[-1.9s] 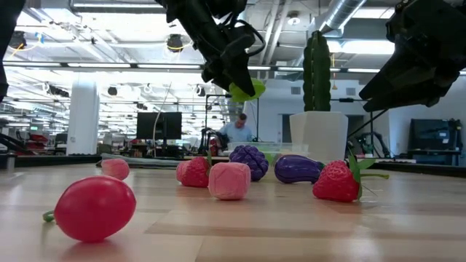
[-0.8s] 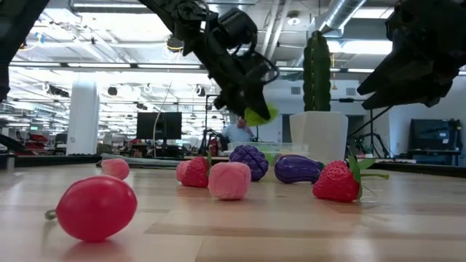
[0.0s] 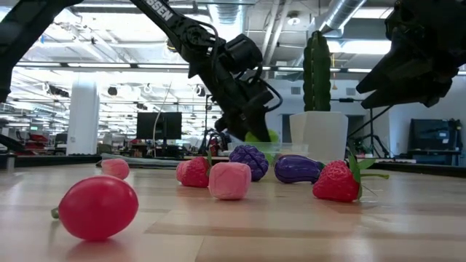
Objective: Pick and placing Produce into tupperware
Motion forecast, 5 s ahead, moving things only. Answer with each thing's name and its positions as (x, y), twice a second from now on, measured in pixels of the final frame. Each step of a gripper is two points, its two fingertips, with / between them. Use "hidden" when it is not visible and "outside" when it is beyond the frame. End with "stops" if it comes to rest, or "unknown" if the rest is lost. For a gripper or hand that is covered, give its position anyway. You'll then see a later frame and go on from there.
green toy fruit: (261, 139) (266, 156) (266, 156) (266, 156) (266, 156) (266, 156) (266, 156) (266, 156) (266, 156) hidden hidden
purple toy eggplant: (300, 170) (300, 170) (300, 170) (300, 170) (300, 170) (300, 170) (285, 169) stops
robot's left gripper: (258, 147)/(269, 144) (256, 147)/(269, 144) (243, 107)/(251, 102) (197, 45)/(201, 32) (140, 48)/(144, 28) (132, 49)/(135, 25) (129, 52)/(133, 29) (129, 53)/(132, 30) (129, 53)/(133, 30) (129, 54)/(134, 32) (129, 58)/(133, 36)
robot's right gripper: (358, 89)/(363, 105) (358, 90)/(363, 105) (368, 96)/(369, 112) (347, 96)/(341, 110) (331, 90)/(319, 102) (306, 138)/(297, 145) (291, 155)/(287, 159) (296, 149)/(283, 150) (294, 133)/(272, 135) (287, 146)/(263, 147) (280, 161)/(259, 161)

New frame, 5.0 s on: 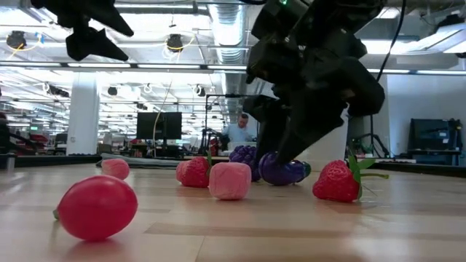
purple toy eggplant: (283, 169) (291, 169) (291, 169) (291, 169) (291, 169) (293, 169) (293, 169) (293, 169) (297, 162) (301, 155) (305, 148)
robot's right gripper: (280, 161)/(259, 161) (295, 171)/(276, 171) (294, 172)/(276, 172) (293, 172)/(277, 173) (293, 172)/(277, 173) (287, 183)/(275, 185) (286, 184)/(276, 186) (286, 184)/(276, 186) (287, 183)/(277, 186) (290, 173)/(280, 178) (297, 152)/(286, 163)

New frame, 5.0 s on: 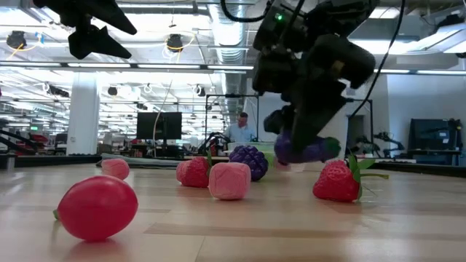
purple toy eggplant: (305, 148) (295, 124) (284, 101) (277, 94) (275, 114) (275, 124) (275, 135) (278, 146) (284, 156) (286, 160) (286, 160)
robot's right gripper: (297, 152)/(286, 163) (278, 94)/(269, 110) (266, 71)/(264, 84) (265, 91)/(266, 97) (263, 113)/(266, 116) (262, 136)/(266, 137) (264, 137)/(269, 138) (263, 136)/(268, 138) (262, 100)/(264, 107) (313, 82)/(300, 98) (344, 79)/(318, 95)

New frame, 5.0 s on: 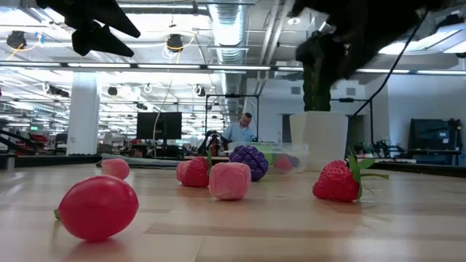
robot's left gripper: (135, 54)/(140, 37) (133, 63)/(137, 47) (136, 68)/(139, 55) stops
robot's right gripper: (344, 79)/(318, 95) (345, 92)/(321, 118) (342, 95)/(335, 122) (345, 109)/(341, 131) (338, 141)/(338, 160) (325, 142)/(326, 159) (337, 167)/(333, 180) (341, 181)/(335, 190) stops

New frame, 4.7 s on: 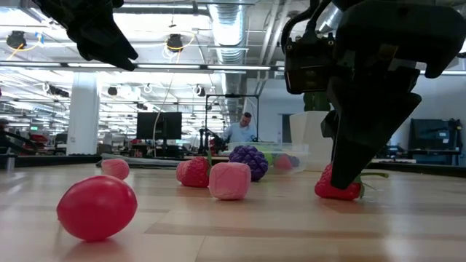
red toy strawberry: (341, 180) (341, 180) (341, 180) (341, 180) (341, 180) (332, 171) (315, 143) (297, 109) (278, 75) (273, 86) (270, 109)
robot's right gripper: (339, 184)/(335, 191) (339, 184)/(335, 191) (338, 183)/(335, 191) (339, 183)/(335, 191) (339, 183)/(335, 191) (330, 170)/(326, 183) (301, 126)/(299, 148) (265, 49)/(266, 73) (268, 57)/(271, 70) (269, 78)/(274, 85) (259, 103)/(266, 108)

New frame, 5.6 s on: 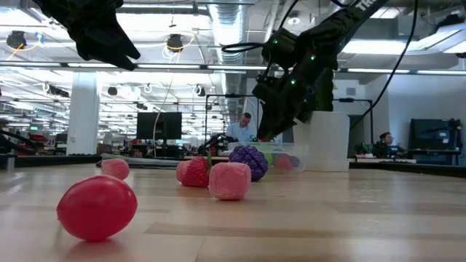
red toy strawberry: (267, 135) (272, 146) stops
robot's left gripper: (136, 68)/(139, 58) (136, 68)/(140, 58) (136, 68)/(139, 57) (130, 71)/(125, 55) (130, 83)/(126, 71) (126, 135)/(115, 129) (133, 148)/(109, 145) (132, 168)/(105, 169) (131, 178)/(105, 180) (128, 178)/(110, 180) (124, 179)/(113, 180)
robot's right gripper: (260, 137)/(268, 139) (254, 132)/(263, 136) (241, 102)/(247, 107) (272, 88)/(267, 96) (315, 57)/(308, 70) (348, 65)/(346, 78) (347, 77)/(345, 92) stops

